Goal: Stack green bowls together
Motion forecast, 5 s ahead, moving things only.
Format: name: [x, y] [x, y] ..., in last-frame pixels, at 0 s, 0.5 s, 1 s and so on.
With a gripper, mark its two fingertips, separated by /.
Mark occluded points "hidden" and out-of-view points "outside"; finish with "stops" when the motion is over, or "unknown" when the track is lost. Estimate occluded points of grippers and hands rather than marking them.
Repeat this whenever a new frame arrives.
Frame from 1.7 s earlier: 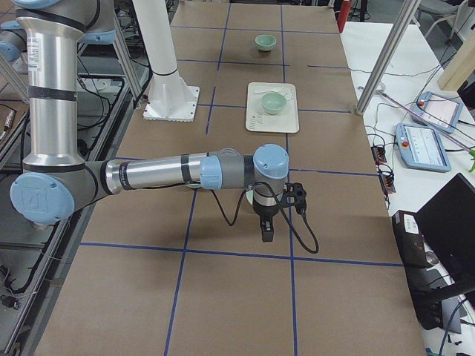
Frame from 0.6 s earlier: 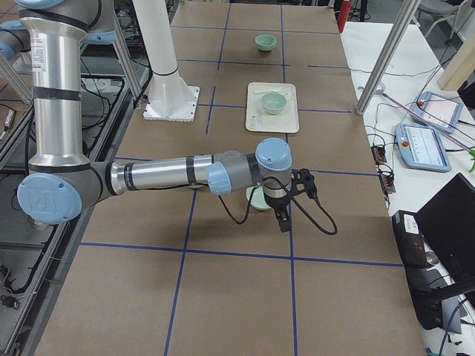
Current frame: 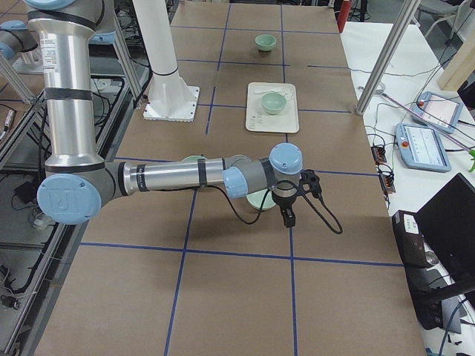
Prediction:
light green bowl: [266, 42] [266, 42] [266, 42] [266, 42] [263, 44] [266, 43] [271, 53] [276, 75] [276, 85] [275, 92] [274, 99]
robot's left gripper: outside/[288, 1] [284, 13]/[280, 20] [272, 23]/[271, 29] [267, 34]/[267, 38] [267, 37]/[267, 38] [270, 37]/[270, 38] [281, 51]/[281, 52] [276, 76]/[276, 76] [278, 84]/[278, 84] [275, 88]/[275, 88] [274, 88]/[275, 90]
robot's right gripper: [280, 201]/[287, 224] [283, 192]/[291, 214] [283, 190]/[292, 212] [283, 190]/[292, 212] [283, 190]/[292, 212] [283, 190]/[292, 211] stops

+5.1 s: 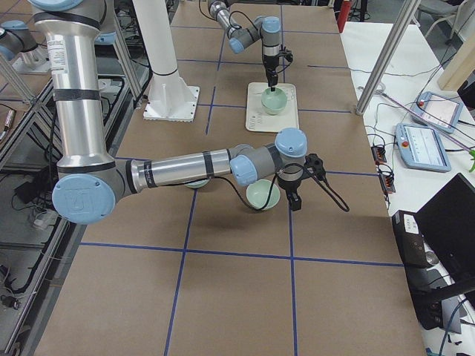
light green bowl: [263, 195] [263, 195] [263, 195] [263, 195] [263, 195] [263, 195] [263, 194] [265, 176] [267, 135] [262, 95] [266, 93]
robot's left gripper: [274, 87]/[275, 89] [284, 61]/[286, 67] [297, 26]/[293, 33] outside outside stops
robot's right gripper: [284, 186]/[293, 207] [284, 171]/[290, 193] [267, 170]/[270, 189] [259, 189]/[263, 207] [269, 202]/[272, 218] [268, 203]/[270, 213] [265, 206]/[266, 211] [265, 199]/[266, 200] [270, 137]/[270, 138] [262, 101]/[262, 102] [264, 102]/[264, 103]

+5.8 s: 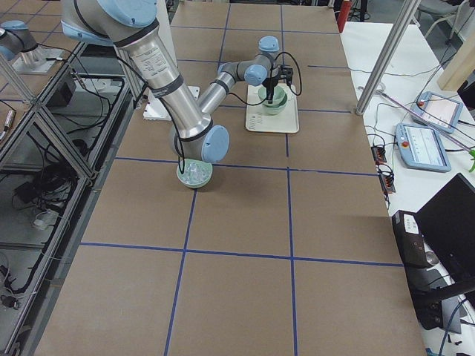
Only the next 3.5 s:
robot's right gripper: [272, 103]/[272, 104] [275, 103]/[275, 103] [276, 101]/[275, 108] [286, 103]/[288, 116] [307, 139]/[316, 156] [290, 185]/[298, 209] [268, 208]/[270, 234] [271, 207]/[274, 232]

